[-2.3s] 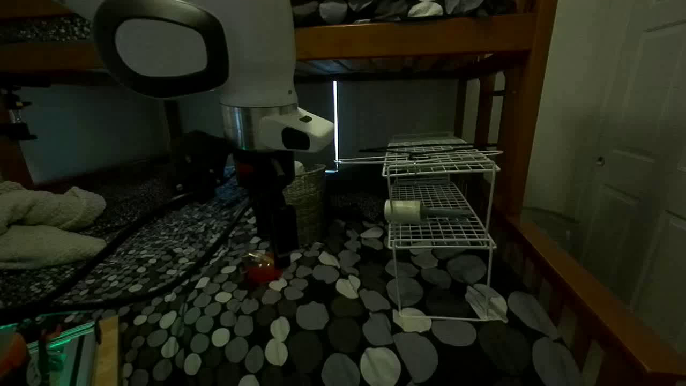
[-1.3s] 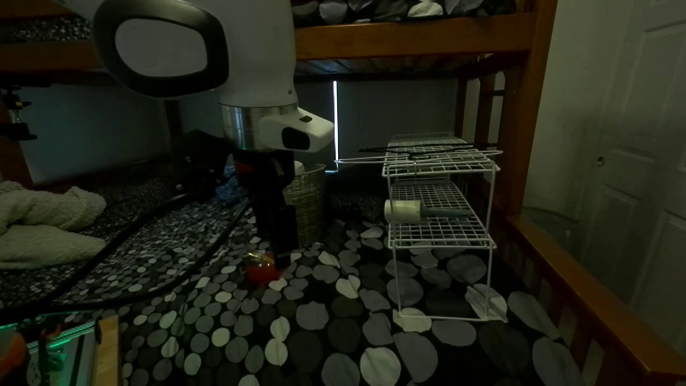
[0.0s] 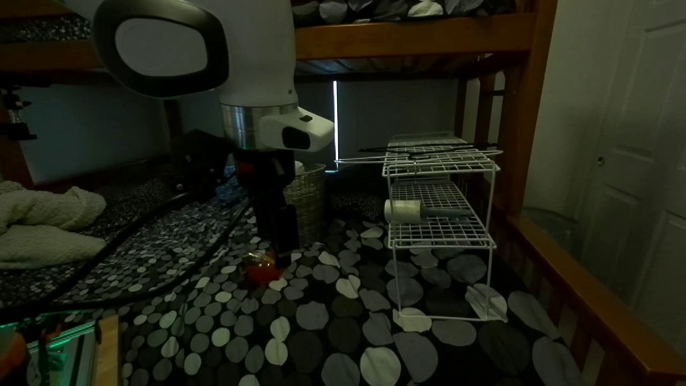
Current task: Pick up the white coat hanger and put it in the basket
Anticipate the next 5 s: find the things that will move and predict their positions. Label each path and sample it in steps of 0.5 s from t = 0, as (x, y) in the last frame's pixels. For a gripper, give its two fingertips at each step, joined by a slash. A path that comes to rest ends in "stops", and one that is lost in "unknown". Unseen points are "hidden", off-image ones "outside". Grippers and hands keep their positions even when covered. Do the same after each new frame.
gripper: (284, 265)/(266, 234) (366, 224)/(339, 209) (467, 102)/(404, 135) (476, 97)/(412, 132) (543, 30)/(468, 78) (519, 51)/(461, 85) (472, 80)/(424, 104) (439, 99)/(396, 116) (434, 112)/(391, 129) (422, 138)/(385, 150) (423, 153)/(407, 158)

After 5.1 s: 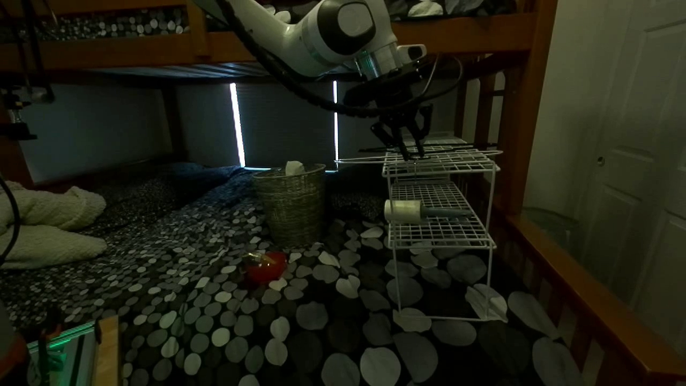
white coat hanger: (418, 157) (425, 158) (438, 151) (427, 128) (405, 103) (387, 94) (388, 144) (391, 126) (393, 98) (364, 90) (370, 81)
black coat hanger: (427, 149) (428, 149) (427, 147) (424, 140) (426, 131) (430, 127) (442, 147) (438, 148) stops
gripper: (423, 155)/(409, 159) (428, 162)/(415, 165) (419, 163)/(418, 163) (409, 128)/(408, 128) (384, 99)/(383, 99) (391, 83)/(390, 84) (390, 145)/(388, 145) (379, 144)/(377, 144) (395, 52)/(394, 52) (363, 78)/(362, 79) (367, 72)/(366, 73)

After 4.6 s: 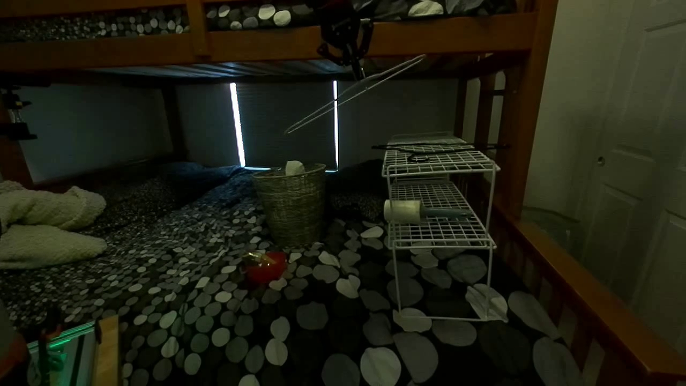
white coat hanger: (356, 91) (374, 78) (367, 90) (357, 103) (347, 117) (330, 131) (312, 146) (303, 158) (301, 163) (296, 184) (296, 184)
gripper: (362, 79)/(361, 79) (367, 71)/(366, 72) (342, 83)/(341, 84) (336, 91)/(335, 91) (332, 123)/(332, 123) (319, 133)/(318, 133) (320, 136)/(319, 137) (326, 135)/(325, 136) (317, 138)/(316, 139) (319, 134)/(308, 143) (321, 137)/(294, 148)

